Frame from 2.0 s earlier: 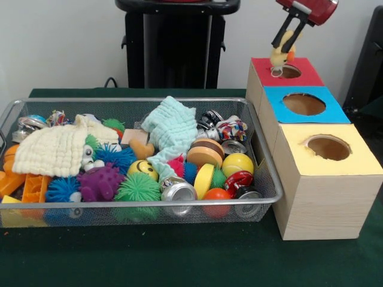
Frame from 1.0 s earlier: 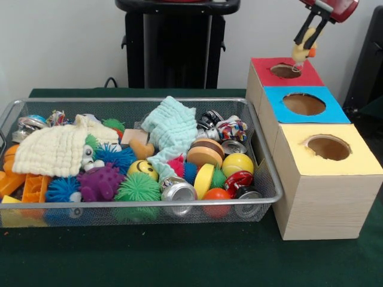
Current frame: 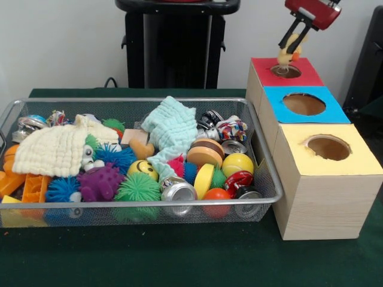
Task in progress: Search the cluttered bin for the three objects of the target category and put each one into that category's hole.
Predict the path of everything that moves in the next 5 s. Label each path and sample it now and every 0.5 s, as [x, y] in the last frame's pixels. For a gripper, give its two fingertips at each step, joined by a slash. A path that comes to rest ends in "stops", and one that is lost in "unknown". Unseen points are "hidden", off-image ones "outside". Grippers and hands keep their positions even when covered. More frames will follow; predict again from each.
yellow plush duck: [290, 51] [284, 52] [280, 53] [280, 54] hidden hidden hidden hidden hidden hidden hidden
gripper: [284, 48]/[283, 48] [278, 49]/[277, 49] [275, 50]/[275, 50] [281, 56]/[267, 47] [280, 59]/[264, 48] [274, 62]/[258, 51] [186, 72]/[168, 61] [134, 84]/[116, 74] [153, 93]/[134, 84] [157, 101]/[139, 92] [158, 110]/[140, 102]

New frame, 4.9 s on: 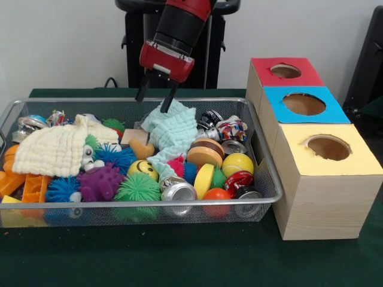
gripper: [158, 109]/[140, 101] [158, 115]/[139, 107] [156, 121]/[138, 113] [153, 124]/[135, 116] [148, 132]/[129, 124] [149, 138]/[129, 131] [154, 136]/[134, 128] [157, 132]/[136, 123] [142, 138]/[122, 130] [144, 148]/[125, 140] [141, 151]/[122, 143]

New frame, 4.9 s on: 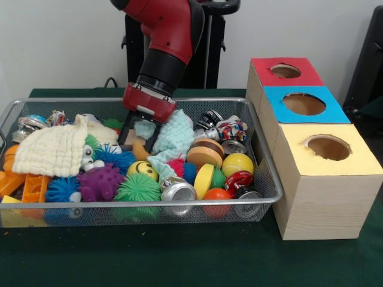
yellow smiley ball: [143, 175] [143, 176] [142, 176] [143, 178] [141, 181] [138, 182] [139, 179] [140, 172] stops
gripper: [141, 151]/[122, 143] [141, 151]/[122, 143] [141, 152]/[121, 144] [142, 156]/[122, 148] [146, 165]/[126, 157] [139, 167]/[138, 166] [139, 166]/[139, 166] [131, 149]/[131, 149] [111, 127]/[111, 127] [120, 133]/[115, 131] [137, 143]/[115, 133]

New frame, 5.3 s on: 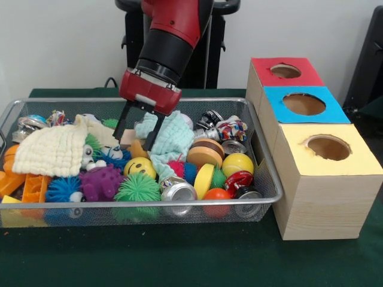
brown plush bear: [137, 152] [137, 152] [137, 152] [142, 152] [143, 151] [143, 152] [146, 143] [152, 115] [154, 91] [157, 69] [173, 45]
light teal cloth: [167, 139] [167, 141] [167, 142] [170, 143] [171, 143] [170, 141] [173, 138] [176, 134] [176, 131] stops
gripper: [140, 146]/[118, 137] [143, 157]/[122, 149] [142, 161]/[123, 153] [149, 161]/[131, 153] [147, 159]/[136, 154] [141, 153]/[141, 153] [143, 146]/[143, 146] [152, 110]/[152, 110] [152, 88]/[152, 88] [152, 63]/[152, 63] [173, 40]/[173, 40]

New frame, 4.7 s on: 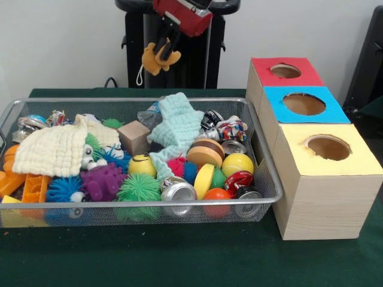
brown plush bear: [159, 59] [183, 36] [196, 32] [214, 42] [247, 57] [273, 61] [297, 59] [314, 54] [305, 51] [285, 48] [268, 51]
gripper: [157, 55]/[157, 55] [182, 33]/[182, 33] [198, 29]/[198, 29] [217, 39]/[217, 39] [250, 53]/[250, 53] [278, 58]/[278, 58] [304, 53]/[304, 53] [320, 50]/[320, 50] [308, 49]/[308, 49] [286, 45]/[286, 45] [266, 46]/[266, 46]

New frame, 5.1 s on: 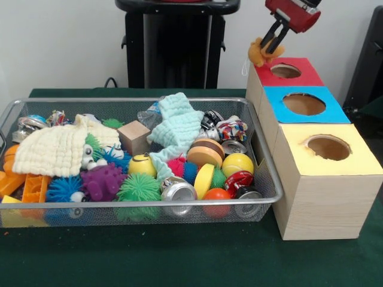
brown plush bear: [265, 51] [263, 58] [266, 60] [267, 58] [268, 55] [276, 60] [282, 64] [285, 66] [288, 65] [295, 65] [297, 66]
gripper: [264, 48]/[264, 48] [262, 58]/[262, 58] [266, 65]/[266, 65] [267, 61]/[267, 61] [268, 57]/[268, 57] [277, 61]/[277, 61] [285, 67]/[285, 67] [285, 68]/[285, 68] [289, 67]/[289, 67] [297, 67]/[297, 67] [299, 67]/[299, 67]

